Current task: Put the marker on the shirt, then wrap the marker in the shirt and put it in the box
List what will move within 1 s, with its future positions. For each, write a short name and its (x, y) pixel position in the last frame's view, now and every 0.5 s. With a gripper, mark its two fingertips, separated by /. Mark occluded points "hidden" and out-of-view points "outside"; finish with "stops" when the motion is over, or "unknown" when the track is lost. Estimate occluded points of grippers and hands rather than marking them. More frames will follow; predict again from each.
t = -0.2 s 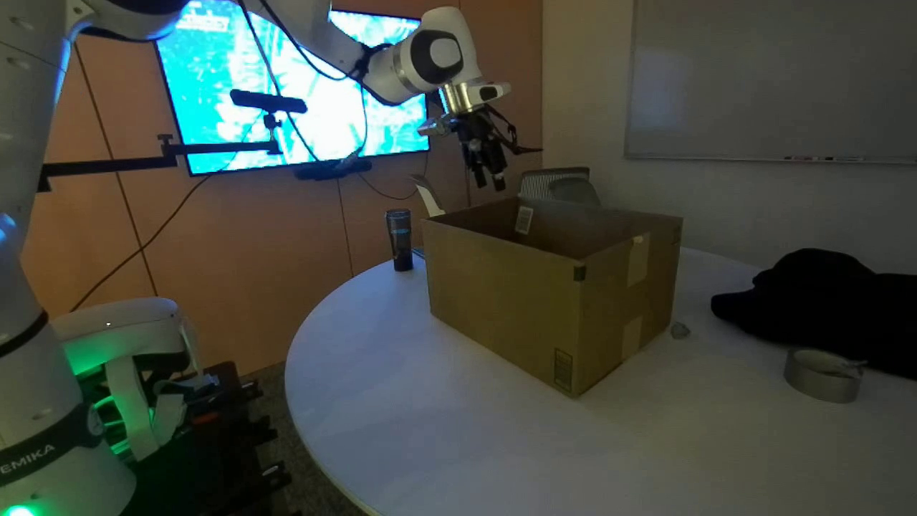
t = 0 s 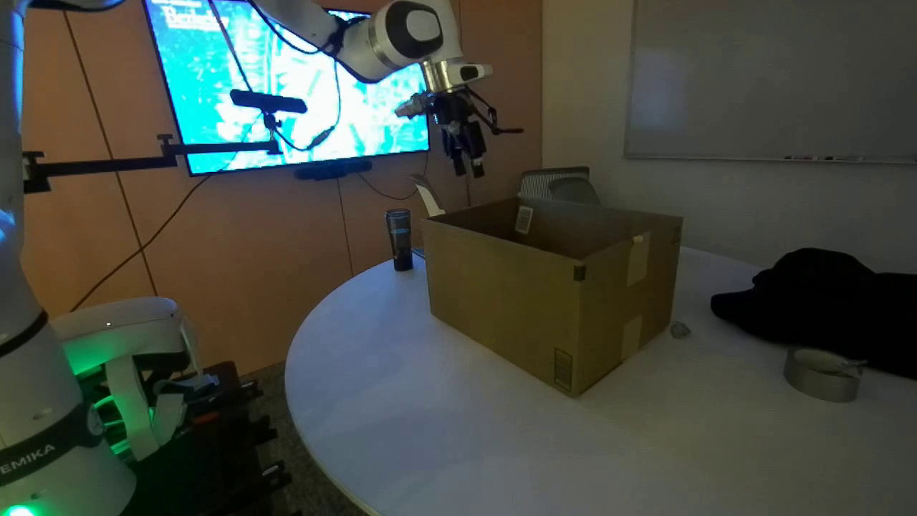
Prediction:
gripper: (480, 176)/(462, 176) (406, 157)/(391, 158) (328, 175)/(319, 173)

